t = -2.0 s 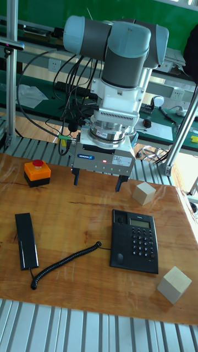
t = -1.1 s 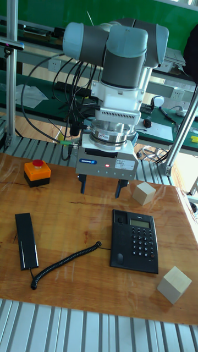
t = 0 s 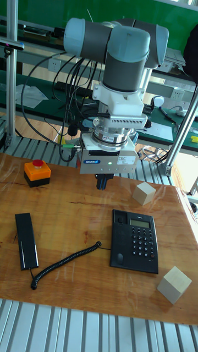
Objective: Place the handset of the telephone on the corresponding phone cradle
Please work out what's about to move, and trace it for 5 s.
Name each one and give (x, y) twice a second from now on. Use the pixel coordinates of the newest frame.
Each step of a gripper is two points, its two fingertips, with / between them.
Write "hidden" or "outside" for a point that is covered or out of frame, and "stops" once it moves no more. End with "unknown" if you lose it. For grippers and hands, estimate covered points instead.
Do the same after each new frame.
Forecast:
robot gripper: (99, 189)/(103, 190) (96, 187)/(100, 187) (98, 187)/(102, 187) (107, 187)/(111, 188) (107, 187)/(111, 187) (108, 186)/(111, 187) (107, 186)/(110, 187) (105, 187)/(109, 187) (101, 187)/(105, 187) (83, 186)/(87, 186) (65, 184)/(69, 185)

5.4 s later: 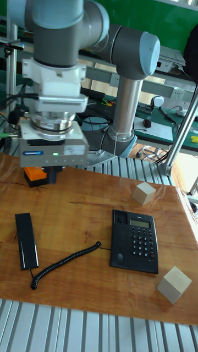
robot gripper: (50, 183)/(54, 183) (44, 186)/(48, 186) (38, 189)/(43, 189) (34, 192)/(39, 193) (34, 201)/(39, 202) (29, 222)/(33, 222) (25, 235)/(29, 235) (23, 237)/(28, 237) (21, 242)/(30, 241) (17, 245)/(31, 244) (9, 242)/(34, 239)

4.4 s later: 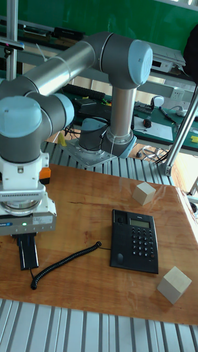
robot gripper: (19, 246)/(31, 245) (10, 242)/(33, 240) (2, 239)/(36, 235) (4, 241)/(42, 236) (9, 241)/(45, 237) (10, 239)/(43, 234) (10, 238)/(40, 233) (10, 237)/(35, 234) (11, 237)/(37, 234) (13, 237)/(38, 234) (13, 238)/(38, 235)

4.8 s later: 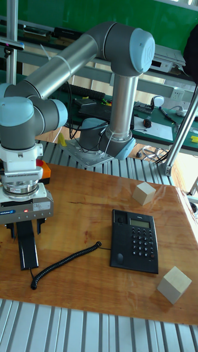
black telephone handset: (27, 241) (27, 241) (27, 241) (26, 241) (26, 241) (25, 241) (26, 240) (28, 239) (28, 238) (27, 238) (26, 237)
robot gripper: (14, 238)/(39, 234) (13, 238)/(38, 235) (12, 239)/(37, 236) (13, 239)/(35, 236) (14, 239)/(34, 236) (15, 239)/(33, 236) (16, 238)/(34, 236) (18, 237)/(36, 235) (18, 236)/(37, 234) (17, 235)/(36, 233) (17, 234)/(35, 233)

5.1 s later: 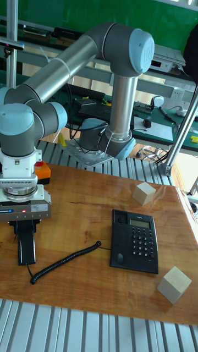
black telephone handset: (26, 237) (26, 235) (26, 234) (26, 233) stops
robot gripper: (16, 234)/(34, 233) (17, 232)/(34, 231) (17, 231)/(35, 229) stops

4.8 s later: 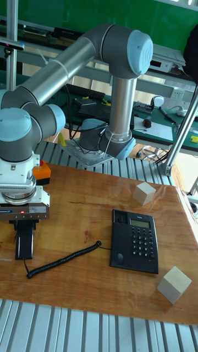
black telephone handset: (25, 233) (24, 233) (22, 234) (20, 231) (20, 218) (22, 199) (25, 194) (26, 198) (31, 199) (44, 199) (55, 199)
robot gripper: (16, 230)/(34, 230) (15, 231)/(33, 230) (14, 231)/(32, 231) (11, 228)/(29, 229) (11, 216)/(30, 217) (13, 196)/(32, 198) (16, 191)/(35, 193) (17, 194)/(36, 197) (23, 195)/(41, 198) (37, 195)/(54, 198) (48, 195)/(64, 198)

